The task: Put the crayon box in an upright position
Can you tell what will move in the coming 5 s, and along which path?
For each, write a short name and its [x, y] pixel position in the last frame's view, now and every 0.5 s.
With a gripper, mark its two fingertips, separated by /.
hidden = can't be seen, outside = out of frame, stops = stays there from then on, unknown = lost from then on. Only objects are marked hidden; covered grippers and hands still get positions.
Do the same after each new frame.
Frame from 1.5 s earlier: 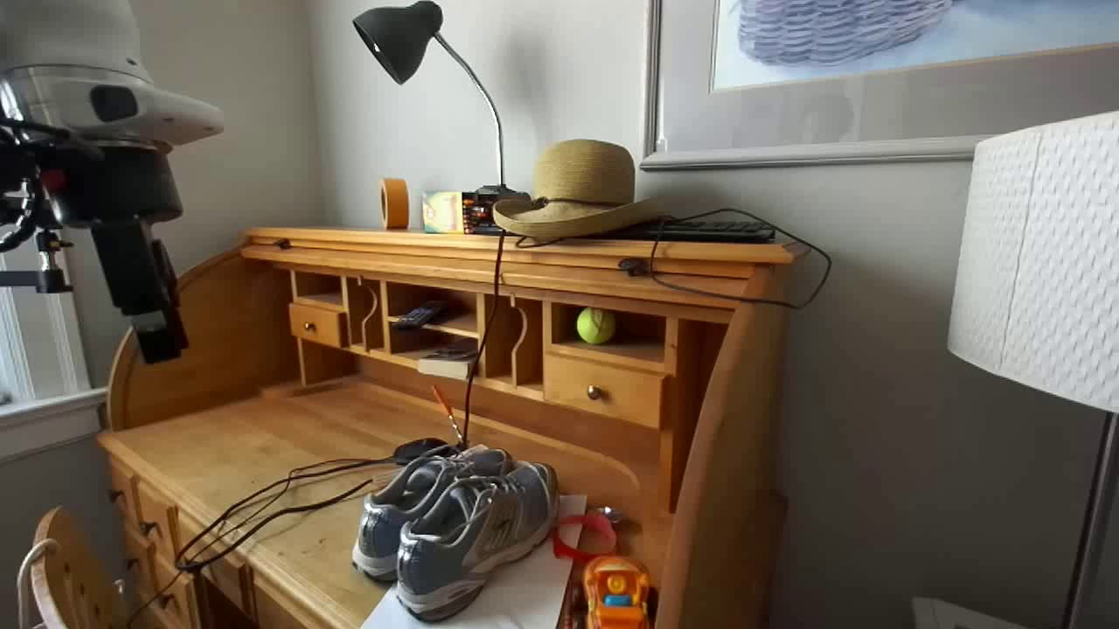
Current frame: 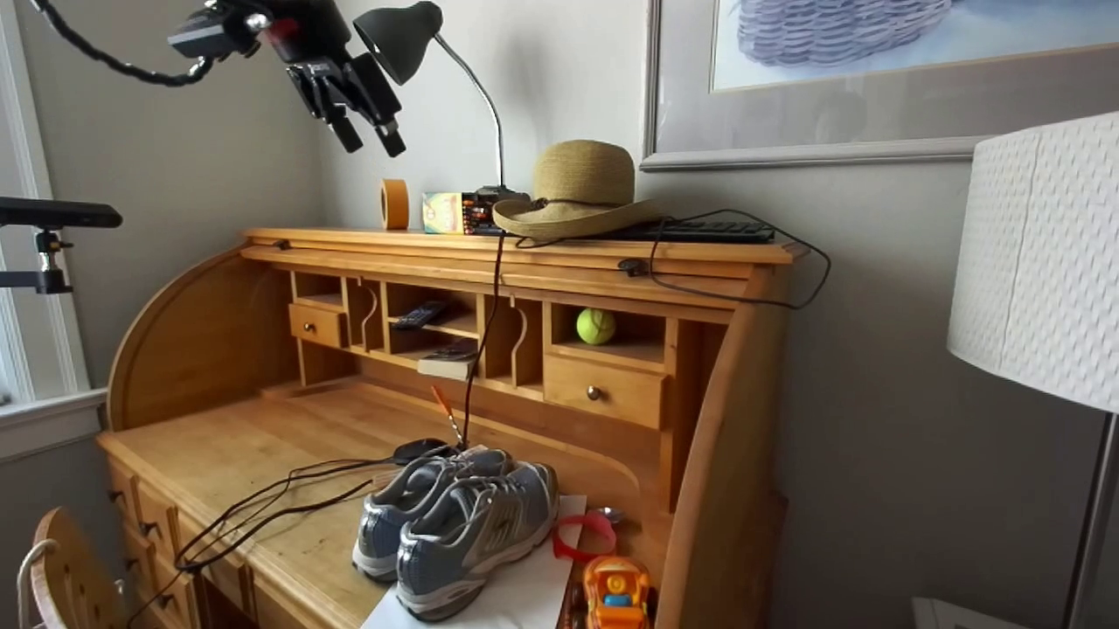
yellow and green crayon box: [458, 211] [458, 211] [458, 211] [458, 211] [458, 211] [458, 211] [458, 211] [457, 211] [453, 211] [465, 202] [479, 189]
gripper: [399, 152]/[359, 149] [429, 113]/[377, 98] [441, 123]/[391, 105] [465, 161]/[424, 128] [482, 173]/[452, 139] [488, 192]/[461, 159] [491, 202]/[464, 169] [487, 199]/[469, 178] [478, 196]/[476, 194] [485, 186]/[484, 185] [494, 139]/[494, 139]

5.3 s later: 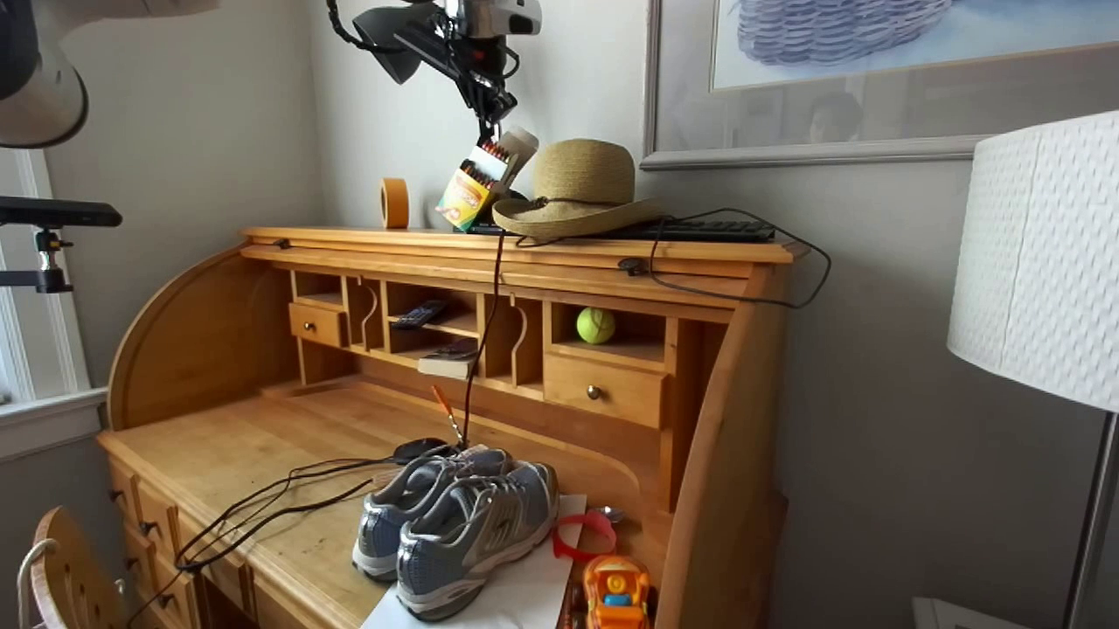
yellow and green crayon box: [481, 183] [481, 183] [484, 187] [483, 186] [480, 185] [478, 186] [477, 187] [476, 187] [462, 190] [452, 190] [443, 189]
gripper: [489, 139]/[489, 138] [485, 150]/[484, 149] [497, 152]/[497, 152] [489, 154]/[488, 154] [484, 154]/[483, 154] [485, 150]/[485, 150] [480, 152]/[479, 152] [483, 148]/[483, 148] [456, 160]/[455, 160] [432, 169]/[431, 169] [419, 171]/[411, 173]

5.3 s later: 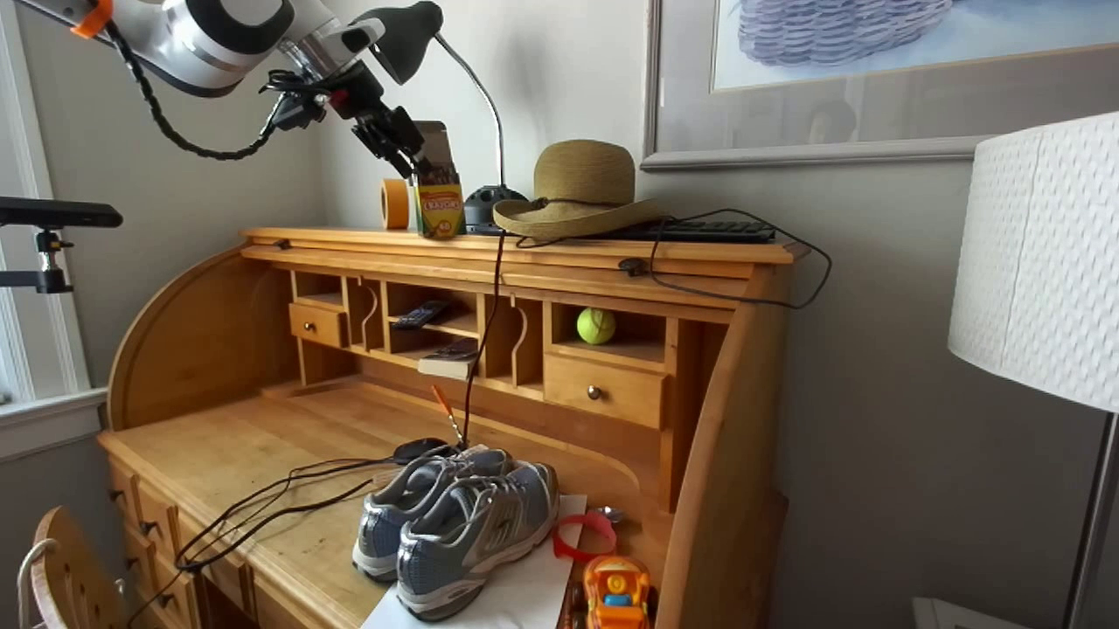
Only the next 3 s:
yellow and green crayon box: [437, 189] [443, 189] [458, 187] [468, 188] stops
gripper: [430, 173]/[412, 176] [430, 180]/[420, 180] [442, 176]/[441, 176] [457, 180]/[456, 180] [461, 180]/[454, 179] [442, 156]/[414, 153] [379, 140]/[344, 136]

